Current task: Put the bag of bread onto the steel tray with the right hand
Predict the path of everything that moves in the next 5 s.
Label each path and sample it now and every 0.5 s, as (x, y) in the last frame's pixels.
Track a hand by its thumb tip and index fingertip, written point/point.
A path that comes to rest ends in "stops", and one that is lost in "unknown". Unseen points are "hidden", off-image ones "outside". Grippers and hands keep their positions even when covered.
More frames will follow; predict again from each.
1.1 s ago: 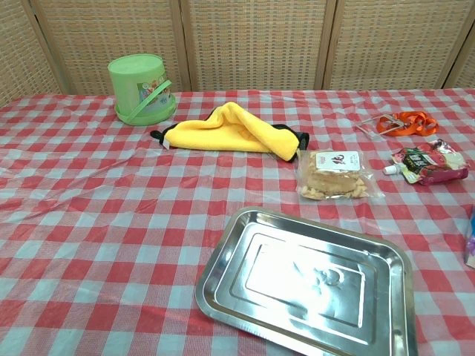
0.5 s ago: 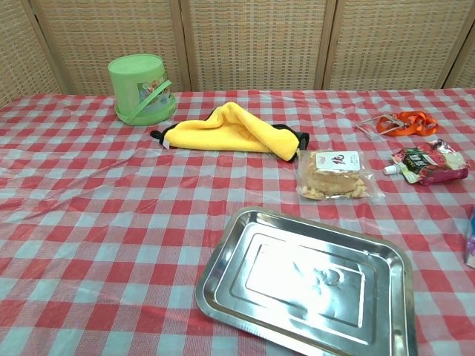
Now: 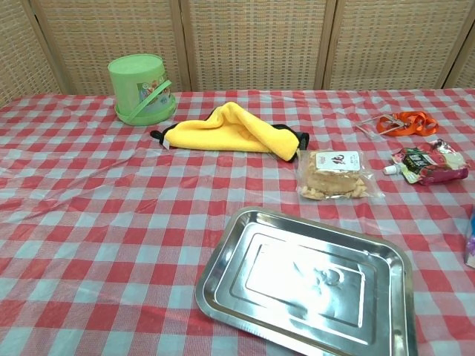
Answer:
clear bag of bread: (336, 175) (336, 175) (336, 175) (336, 175) (336, 175) (336, 175) (354, 188) (339, 173) (327, 193) (310, 236) (261, 280)
silver five-fingered robot hand: outside (471, 171)/(402, 70) (361, 185)/(312, 111) (338, 184)/(301, 131) (339, 200)/(305, 148) (331, 202)/(301, 152) (329, 199)/(319, 171) (314, 184)/(302, 153) (301, 210)/(282, 170) (300, 249)/(268, 201) (325, 238)/(277, 180)

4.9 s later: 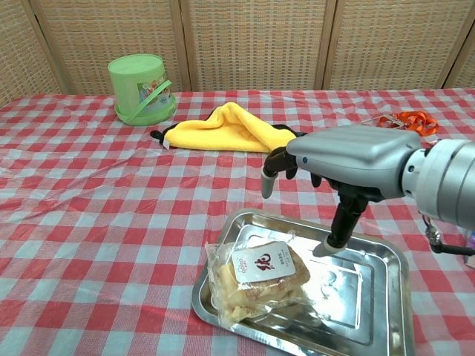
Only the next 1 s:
silver five-fingered robot hand: (315, 254)/(266, 197) (364, 176)/(324, 114) (474, 172)/(442, 71)

